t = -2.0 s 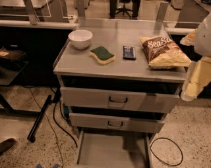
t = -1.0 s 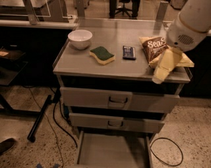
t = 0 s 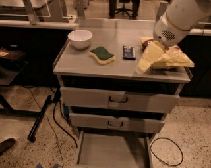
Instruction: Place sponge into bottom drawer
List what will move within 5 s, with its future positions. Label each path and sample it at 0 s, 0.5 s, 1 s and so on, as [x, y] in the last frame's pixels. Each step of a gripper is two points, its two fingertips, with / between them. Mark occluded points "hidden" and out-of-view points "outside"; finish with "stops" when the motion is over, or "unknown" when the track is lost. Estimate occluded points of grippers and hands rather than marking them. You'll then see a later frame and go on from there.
robot gripper with yellow fingers: [139, 72]/[156, 27] [130, 66]/[147, 26] [116, 62]/[133, 28] [108, 60]/[124, 29] [100, 60]/[115, 32] [94, 61]/[108, 36] [92, 63]/[106, 39] [92, 64]/[106, 42] [93, 64]/[105, 46] [94, 63]/[104, 49] [96, 62]/[104, 51]

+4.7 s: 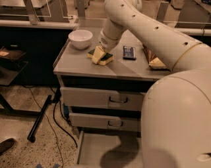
green and yellow sponge: [101, 56] [101, 56] [103, 58] [107, 62] [110, 66] [113, 74] [115, 83] [116, 93] [115, 101] [122, 117] [128, 124]
robot gripper with yellow fingers: [95, 63]/[104, 50] [96, 62]/[104, 51] [98, 64]/[105, 54] [101, 68]/[108, 58] [104, 72]/[111, 62] [107, 81]/[114, 71] [109, 91]/[116, 79] [110, 102]/[117, 90] [108, 110]/[116, 98] [116, 124]/[122, 114] [121, 129]/[126, 120]

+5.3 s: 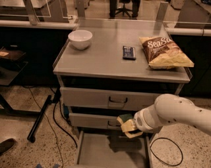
green and yellow sponge: [130, 126] [128, 131] [127, 137] [126, 142] [123, 144] [123, 145] [124, 145] [126, 148] [125, 149] [118, 153] [114, 155]
robot gripper with yellow fingers: [123, 131]/[128, 121] [122, 135]/[126, 127] [121, 140]/[124, 133] [119, 144]/[122, 137] [117, 146]/[120, 140] [117, 146]/[120, 140] [117, 146]/[121, 141] [120, 147]/[123, 144] [119, 149]/[122, 145] [112, 153]/[115, 150] [108, 155]/[111, 152]

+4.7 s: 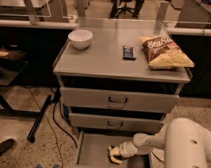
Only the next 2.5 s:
green and yellow sponge: [115, 155] [113, 155] [111, 156] [109, 157] [108, 157] [107, 158]
robot gripper with yellow fingers: [110, 155]/[113, 151] [107, 155]/[110, 152] [105, 156]/[108, 152] [103, 156]/[107, 152] [101, 155]/[107, 151] [98, 153]/[108, 150]

